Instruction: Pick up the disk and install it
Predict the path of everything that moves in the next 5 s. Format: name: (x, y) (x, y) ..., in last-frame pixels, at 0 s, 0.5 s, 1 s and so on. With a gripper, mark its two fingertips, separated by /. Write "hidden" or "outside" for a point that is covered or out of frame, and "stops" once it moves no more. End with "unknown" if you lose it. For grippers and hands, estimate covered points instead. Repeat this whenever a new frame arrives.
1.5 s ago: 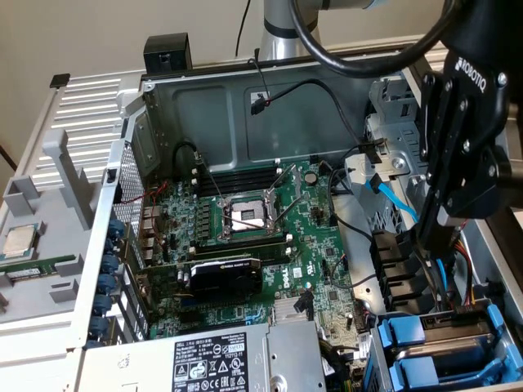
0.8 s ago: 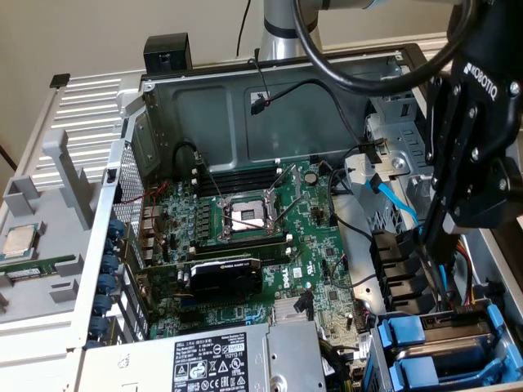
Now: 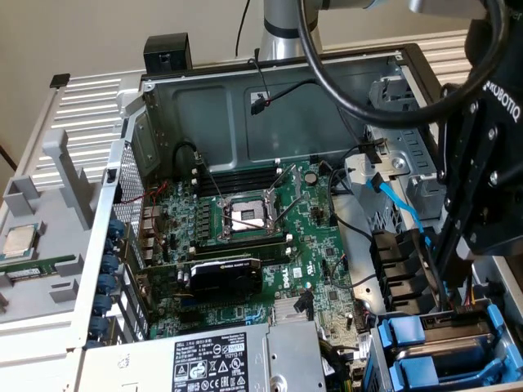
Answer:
black Robotiq gripper: (436, 271)/(451, 286) (437, 272)/(452, 287) (438, 272)/(453, 287) (439, 273)/(454, 288) (439, 274)/(454, 289) (437, 276)/(451, 291) (436, 278)/(449, 292) stops

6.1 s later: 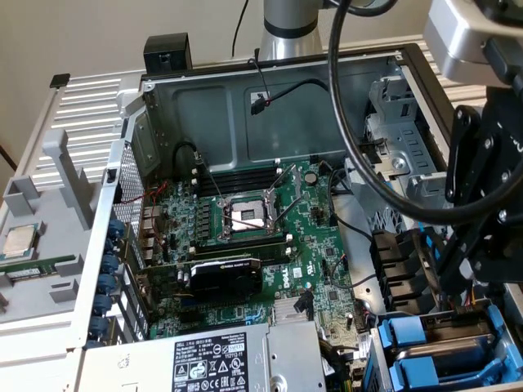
black Robotiq gripper: (438, 281)/(450, 295) (438, 284)/(450, 299) (437, 288)/(449, 303) (437, 291)/(449, 306) (436, 294)/(448, 309) (435, 296)/(447, 312) (434, 299)/(446, 315) (432, 301)/(444, 318) (431, 303)/(443, 319) stops

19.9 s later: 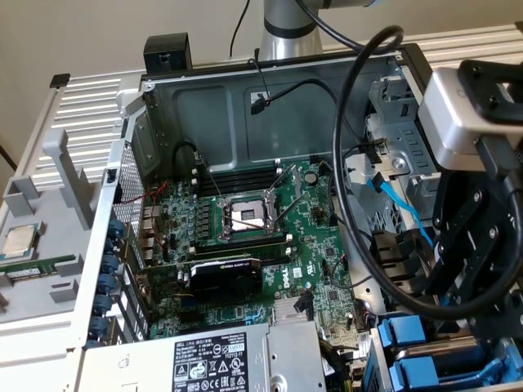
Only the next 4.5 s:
black Robotiq gripper: (425, 300)/(442, 327) (427, 294)/(443, 324) (431, 285)/(445, 318) (435, 280)/(448, 312) (436, 277)/(450, 309) (440, 271)/(455, 301) (445, 264)/(461, 293) (450, 257)/(466, 284) stops

